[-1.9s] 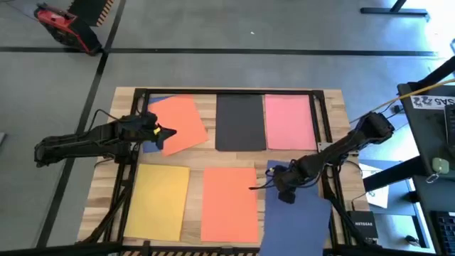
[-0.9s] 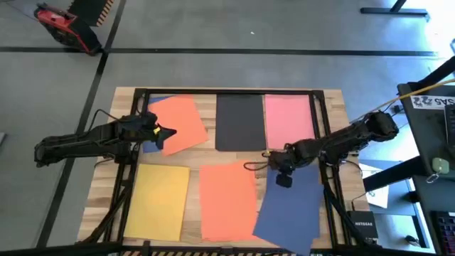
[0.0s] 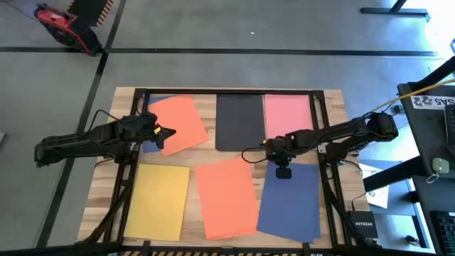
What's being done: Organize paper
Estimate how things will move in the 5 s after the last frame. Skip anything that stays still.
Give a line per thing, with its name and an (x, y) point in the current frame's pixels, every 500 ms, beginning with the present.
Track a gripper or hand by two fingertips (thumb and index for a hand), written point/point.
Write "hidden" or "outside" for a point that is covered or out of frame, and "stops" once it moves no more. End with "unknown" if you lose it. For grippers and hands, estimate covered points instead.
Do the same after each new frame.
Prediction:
right gripper: (266, 152)/(264, 144) (267, 165)/(268, 156) (268, 179)/(271, 169) (269, 192)/(273, 182) (270, 205)/(274, 197) (272, 218)/(274, 213) (274, 225)/(276, 222) (277, 224)/(279, 221) (283, 219)/(285, 217) (276, 207)/(278, 205) (263, 182)/(264, 179)

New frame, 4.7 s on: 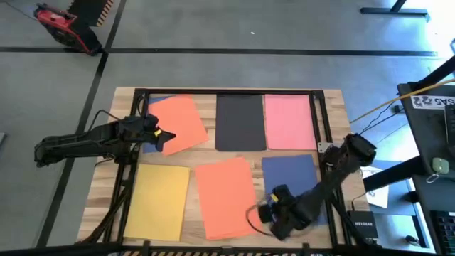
right gripper: (269, 201)/(272, 198) (258, 169)/(259, 166) (258, 166)/(259, 163) (261, 166)/(261, 164) (263, 166)/(264, 163) (265, 162)/(266, 160) (262, 164)/(262, 162) (260, 183)/(261, 181) (265, 199)/(267, 197) (266, 203)/(267, 201) (265, 205)/(267, 203)

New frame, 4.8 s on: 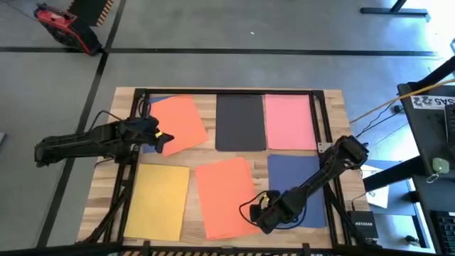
left gripper: (173, 138)/(173, 137) (173, 138)/(173, 137) (173, 138)/(173, 137) (173, 138)/(173, 137) (173, 138)/(173, 137) (173, 138)/(173, 137) (173, 138)/(173, 137) (175, 141)/(175, 140) (176, 144)/(176, 143) (184, 146)/(184, 145) (199, 148)/(199, 147)
right gripper: (266, 205)/(267, 203) (264, 206)/(266, 203) (265, 206)/(267, 203) (266, 206)/(267, 203) (267, 206)/(269, 204) (268, 206)/(269, 204) (269, 206)/(270, 204) (264, 207)/(267, 204) (259, 208)/(263, 204) (254, 213)/(262, 205) (249, 225)/(263, 208)

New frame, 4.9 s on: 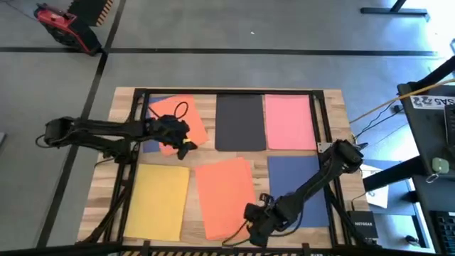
left gripper: (197, 148)/(197, 146) (209, 149)/(209, 147) (218, 155)/(218, 154) (219, 161)/(219, 159) (220, 163)/(220, 162) (221, 166)/(221, 164) (221, 166)/(221, 165) (226, 168)/(226, 166) (227, 166)/(227, 165) (220, 161)/(215, 153) (211, 156)/(201, 139)
right gripper: (249, 223)/(263, 206) (251, 236)/(264, 218) (250, 237)/(262, 218) (249, 236)/(262, 218) (248, 235)/(261, 217) stops

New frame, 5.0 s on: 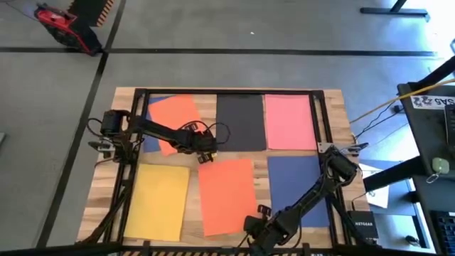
orange paper sheet: (178, 124) (177, 124) (173, 123) (183, 134) (193, 147) (201, 161) (207, 172) (211, 180) (216, 188) (218, 193) (218, 192)
left gripper: (211, 156)/(201, 139) (207, 151)/(200, 137) (196, 146)/(195, 141) (199, 158)/(199, 156) (206, 172)/(207, 170) (214, 180)/(215, 178) (222, 189)/(222, 187) (229, 200)/(229, 198) (235, 210)/(236, 208) (235, 218)/(236, 216) (222, 221)/(224, 217)
right gripper: (247, 233)/(260, 215) (247, 233)/(260, 215) (247, 233)/(260, 215) (252, 238)/(265, 218) (259, 242)/(274, 222) (269, 244)/(285, 223) (276, 246)/(293, 224) (278, 247)/(296, 225) (280, 248)/(298, 225) (278, 246)/(296, 224) (271, 242)/(286, 220)
human hand: outside outside outside outside outside outside outside outside outside (45, 152)/(50, 156) (77, 83)/(82, 88)

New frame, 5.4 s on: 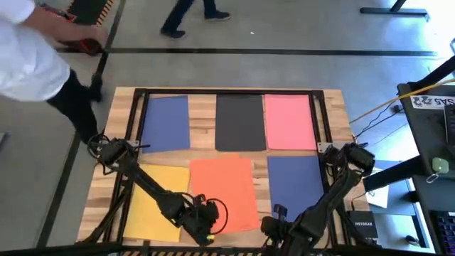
orange paper sheet: (218, 192) (218, 192) (219, 192) (219, 192) (219, 192) (219, 192) (222, 193) (225, 193) (227, 193) stops
left gripper: (212, 223)/(214, 219) (207, 220)/(218, 212) (203, 197)/(210, 191) (200, 190)/(205, 181) (199, 190)/(203, 180) (204, 186)/(208, 174) (198, 190)/(203, 179) (200, 190)/(204, 180) (199, 190)/(203, 180) (199, 191)/(203, 181) (203, 191)/(206, 181)
right gripper: (264, 238)/(278, 216) (265, 216)/(277, 198) (259, 191)/(269, 174) (267, 177)/(273, 161) (267, 174)/(272, 159) (261, 176)/(266, 161) (260, 176)/(264, 161) stops
human hand: (102, 28)/(107, 33) (94, 39)/(96, 44) (92, 62)/(94, 67) (80, 93)/(82, 98) (47, 108)/(50, 113) (49, 116)/(52, 121) (68, 117)/(71, 123) (74, 122)/(77, 128) (76, 124)/(76, 132) (66, 134)/(65, 142) (43, 132)/(45, 138)

